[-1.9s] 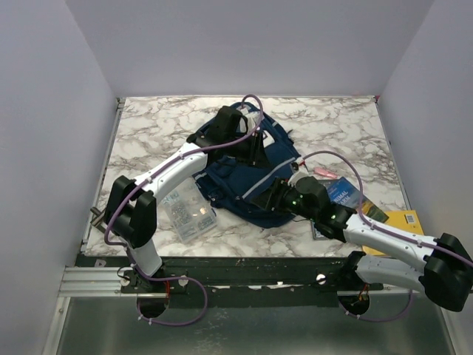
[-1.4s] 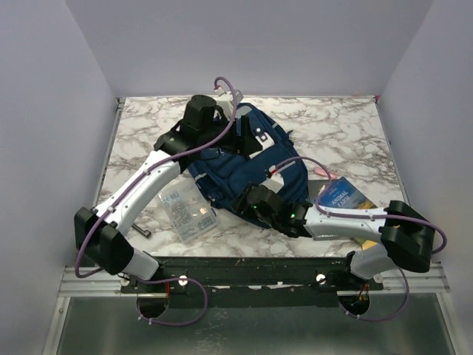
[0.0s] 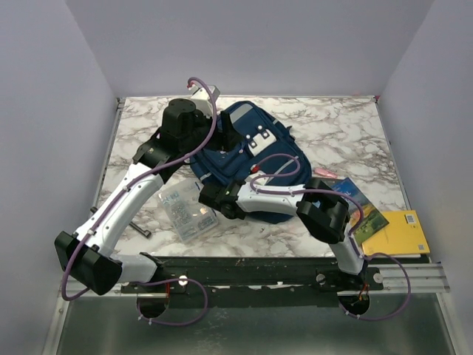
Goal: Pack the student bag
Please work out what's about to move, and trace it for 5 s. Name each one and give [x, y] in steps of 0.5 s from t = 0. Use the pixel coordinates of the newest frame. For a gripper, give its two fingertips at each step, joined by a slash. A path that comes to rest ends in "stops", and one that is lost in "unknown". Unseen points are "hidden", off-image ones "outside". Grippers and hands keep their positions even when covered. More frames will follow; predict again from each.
robot's left gripper: [225, 133]/[242, 136] [221, 133]/[234, 131] [218, 180]/[226, 173] [228, 185]/[230, 183] [225, 175]/[225, 175] [230, 167]/[230, 167] [229, 164]/[229, 164] [219, 157]/[229, 154] [239, 186]/[248, 198] [262, 182]/[269, 197] [270, 187]/[270, 188]
robot's right gripper: [241, 199]/[246, 202] [249, 199]/[249, 199] [248, 200]/[248, 200] [249, 202]/[249, 202] [266, 205]/[266, 205] [285, 193]/[285, 193] [287, 187]/[287, 187] [284, 188]/[284, 188] [279, 191]/[279, 191] [276, 193]/[276, 193] [275, 192]/[275, 192]

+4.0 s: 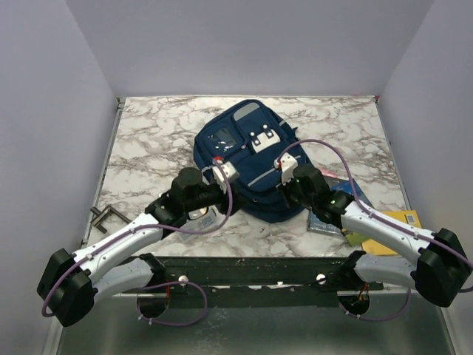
robot's left gripper: [240, 187]/[249, 200] [263, 182]/[270, 197] [270, 187]/[270, 187] [258, 186]/[258, 186] [255, 186]/[255, 186] [255, 186]/[255, 186] [256, 189]/[256, 189] [255, 179]/[265, 199] [283, 170]/[292, 186] [277, 171]/[285, 189] [277, 177]/[284, 195]
robot's right gripper: [279, 191]/[279, 191] [276, 193]/[276, 193] [275, 192]/[275, 192] [298, 180]/[298, 180] [314, 173]/[331, 173] [297, 170]/[310, 182] [296, 168]/[301, 191] [303, 163]/[319, 180] [313, 171]/[327, 192] [307, 167]/[319, 189] [303, 166]/[313, 188]

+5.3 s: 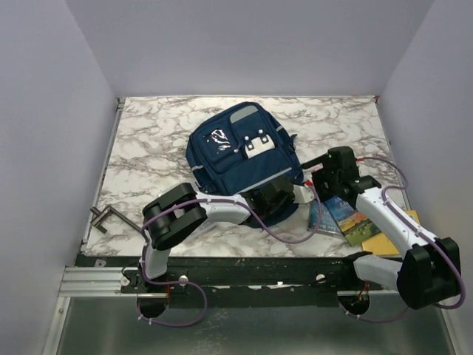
navy blue backpack: [245, 162] [243, 165] [242, 166] [242, 167] [243, 168] [245, 170] [247, 172] [247, 172] [247, 173] [248, 174] [250, 176]
robot's left gripper: [282, 184]/[282, 185] [276, 190]/[276, 190] [276, 189]/[276, 189] [276, 192]/[276, 192] [276, 193]/[276, 193] [278, 195]/[278, 195] [278, 197]/[278, 197] [278, 197]/[278, 197] [278, 198]/[278, 198] [277, 200]/[277, 200] [278, 202]/[278, 202]
robot's right gripper: [301, 167]/[309, 189] [300, 164]/[304, 182] [297, 174]/[300, 190] [290, 183]/[292, 189] [293, 183]/[295, 187] [296, 181]/[296, 182] [296, 177]/[299, 182] [297, 183]/[301, 191] [293, 190]/[295, 194] [294, 192]/[294, 192] [301, 178]/[301, 178]

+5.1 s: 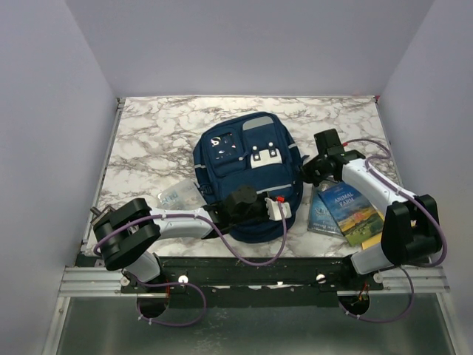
navy blue backpack: [250, 176] [253, 179] [257, 182] [257, 178] [255, 176] [255, 172] [254, 159] [250, 154] [249, 154] [251, 143] [250, 137]
robot's left gripper: [278, 202]/[278, 202] [277, 199]/[277, 199] [284, 208]/[284, 208] [287, 193]/[287, 193] [283, 189]/[283, 189] [287, 178]/[287, 178] [288, 148]/[288, 148] [282, 141]/[282, 141] [279, 148]/[288, 150] [219, 155]/[242, 167] [203, 171]/[223, 176]
robot's right gripper: [300, 177]/[300, 177] [294, 169]/[294, 169] [299, 146]/[307, 151] [297, 166]/[315, 173] [291, 183]/[305, 191] [293, 175]/[307, 184] [291, 184]/[307, 194] [286, 195]/[297, 210] [286, 191]/[286, 191] [286, 165]/[286, 165] [285, 139]/[285, 139]

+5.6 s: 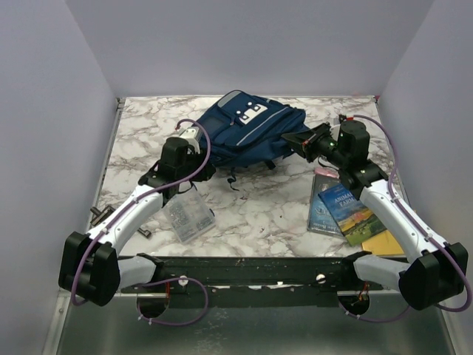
navy blue backpack: [250, 130] [249, 130] [248, 130] [248, 129] [248, 133] [241, 144] [244, 149] stops
robot's left gripper: [210, 169]/[215, 169] [210, 169]/[217, 170] [211, 170]/[219, 172] [213, 168]/[217, 169] [220, 174]/[222, 174] [261, 205]/[261, 205] [230, 179]/[240, 183] [197, 156]/[216, 160] [178, 156]/[201, 158] stops
robot's right gripper: [284, 137]/[284, 137] [284, 136]/[284, 136] [283, 134]/[283, 134] [283, 133]/[283, 133] [284, 143]/[284, 143] [266, 186]/[266, 186] [271, 196]/[282, 203] [234, 213]/[251, 206] [221, 207]/[230, 191] [214, 193]/[223, 182] [219, 198]/[227, 189]

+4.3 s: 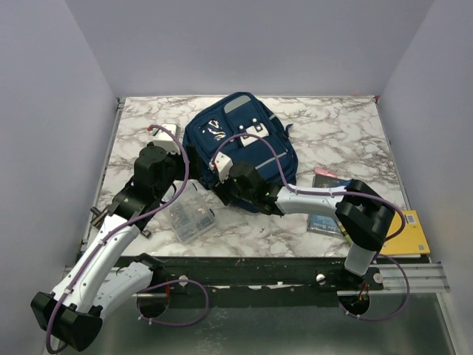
robot's left gripper: [178, 156]/[201, 158] [180, 156]/[203, 158] [182, 157]/[204, 159] [190, 166]/[209, 162] [213, 188]/[225, 179] [221, 190]/[227, 185] [224, 187]/[224, 187] [223, 183]/[223, 183] [218, 178]/[218, 178] stops
robot's right gripper: [214, 193]/[224, 181] [218, 196]/[226, 187] [222, 196]/[224, 193] [228, 197]/[228, 196] [229, 192]/[230, 192] [230, 190]/[231, 190] [242, 195]/[242, 195] [267, 199]/[267, 199] [262, 206]/[280, 209] [265, 194]/[276, 194] [263, 210]/[276, 209]

